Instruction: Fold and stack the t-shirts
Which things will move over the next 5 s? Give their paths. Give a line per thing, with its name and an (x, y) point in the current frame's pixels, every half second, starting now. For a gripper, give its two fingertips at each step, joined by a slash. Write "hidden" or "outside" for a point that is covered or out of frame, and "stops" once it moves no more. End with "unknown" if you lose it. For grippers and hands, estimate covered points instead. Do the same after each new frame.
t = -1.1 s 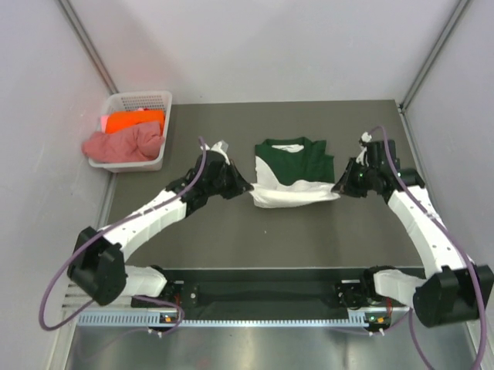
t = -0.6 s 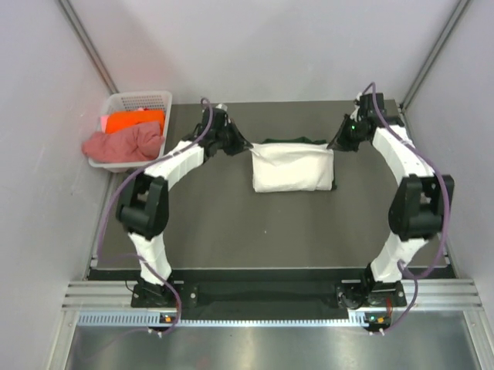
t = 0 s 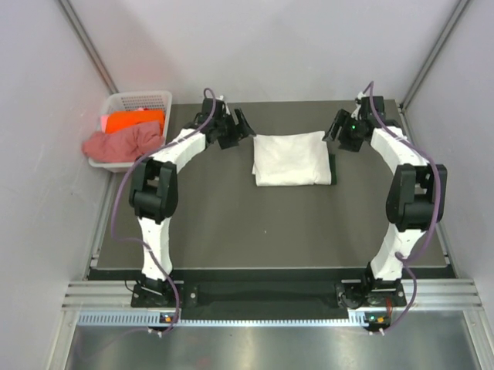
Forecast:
white and green t-shirt: (293, 159) (293, 159) (293, 159) (293, 159) (310, 163) (349, 170) (361, 170) (361, 170) (362, 170) (368, 167) (370, 166)
robot's left gripper: (238, 143)/(254, 135) (220, 161)/(238, 154) (211, 188)/(228, 183) (212, 187)/(228, 182) (211, 187)/(228, 182) (213, 188)/(229, 183) (211, 193)/(227, 188) (209, 191)/(225, 186) (209, 191)/(225, 186) (209, 193)/(226, 189) (200, 191)/(221, 185)
robot's right gripper: (324, 140)/(339, 147) (322, 169)/(334, 174) (321, 171)/(332, 175) (322, 171)/(329, 174) (332, 177)/(333, 177) (399, 170)/(407, 175) (381, 141)/(393, 147) (318, 172)/(322, 172) (316, 175)/(317, 174) (332, 160)/(334, 160) (314, 162)/(333, 161)

